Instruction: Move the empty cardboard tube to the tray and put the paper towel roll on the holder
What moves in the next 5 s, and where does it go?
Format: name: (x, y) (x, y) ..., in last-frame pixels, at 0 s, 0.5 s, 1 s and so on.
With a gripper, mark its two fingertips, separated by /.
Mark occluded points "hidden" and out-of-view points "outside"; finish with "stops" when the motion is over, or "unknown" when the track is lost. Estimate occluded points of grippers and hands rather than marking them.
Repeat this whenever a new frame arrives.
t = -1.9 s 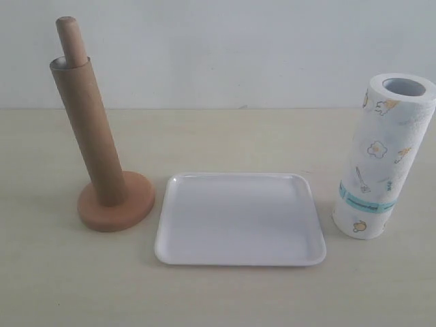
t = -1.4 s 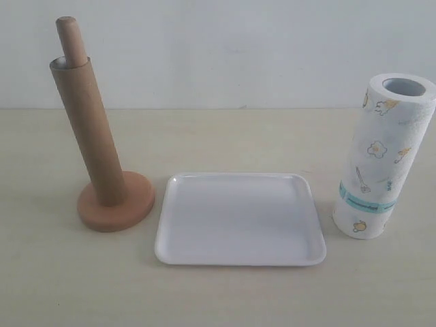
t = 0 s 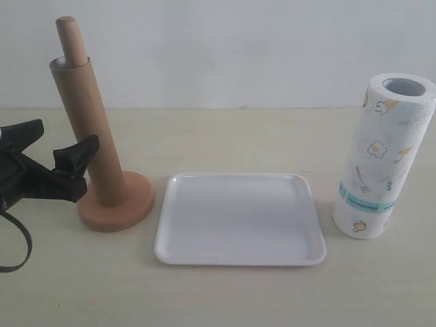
brown cardboard tube: (90, 132) (90, 132) (90, 128) (91, 117) (73, 78) hidden hidden hidden (209, 129) (224, 180) (234, 197)
robot's left gripper: (44, 126)/(96, 142) (69, 116)/(117, 128) (87, 128)/(118, 135) (84, 113)/(115, 121) (31, 21)/(71, 29) outside outside outside/(169, 40) (204, 118)/(217, 158) (232, 160)/(238, 197) (238, 186)/(239, 221)

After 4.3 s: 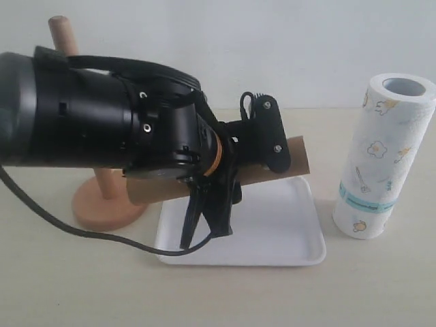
brown cardboard tube: (218, 171) (234, 193) (235, 203) (237, 213) (236, 213) (235, 210) (235, 204) (235, 196) stops
robot's left gripper: (222, 152)/(229, 190) (238, 174)/(242, 209) (238, 196)/(237, 231) (244, 198)/(244, 232) (245, 198)/(245, 232) (243, 192)/(243, 238) (236, 191)/(235, 237) (232, 136)/(238, 187) (168, 104)/(170, 109) (104, 35)/(108, 38) outside

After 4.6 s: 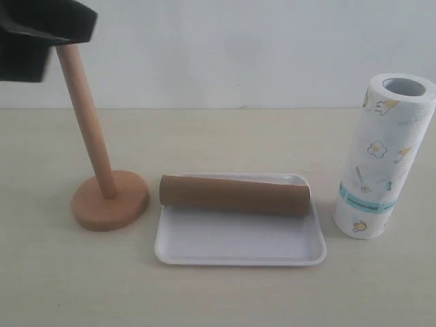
robot's left gripper: (79, 20)/(83, 22) outside outside outside outside outside outside outside stops

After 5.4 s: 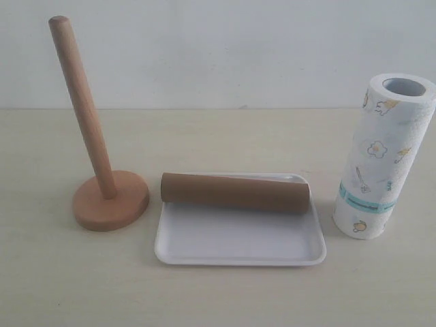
robot's right gripper: outside outside outside outside outside (384, 157)/(426, 156) (361, 167)/outside (359, 166)/(435, 161) (344, 160)/(416, 154) stops

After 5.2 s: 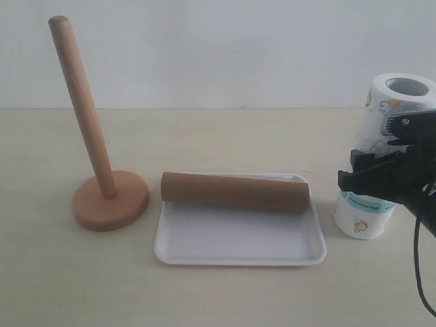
patterned white paper towel roll: (385, 155) (385, 155) (390, 130) (352, 76) (240, 37) (132, 1) (74, 1) (50, 15) (60, 30) (64, 49) (70, 64)
robot's right gripper: (352, 157)/(406, 153) (352, 157)/(406, 153) (358, 137)/(415, 132) (337, 59)/(398, 51) outside outside outside outside outside outside (29, 40)/(85, 20)

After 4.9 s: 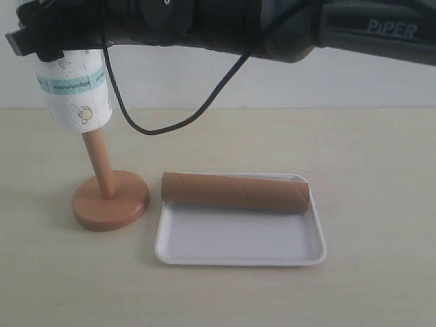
patterned white paper towel roll: (69, 61) (76, 75) (86, 99) (91, 113) (92, 122) (92, 125) stops
robot's right gripper: (27, 30)/(84, 10) (42, 66)/(94, 46) (62, 98)/(111, 77) (73, 125)/(118, 104) (68, 131)/(124, 105) (60, 110)/(119, 83) (35, 22)/outside outside outside outside outside

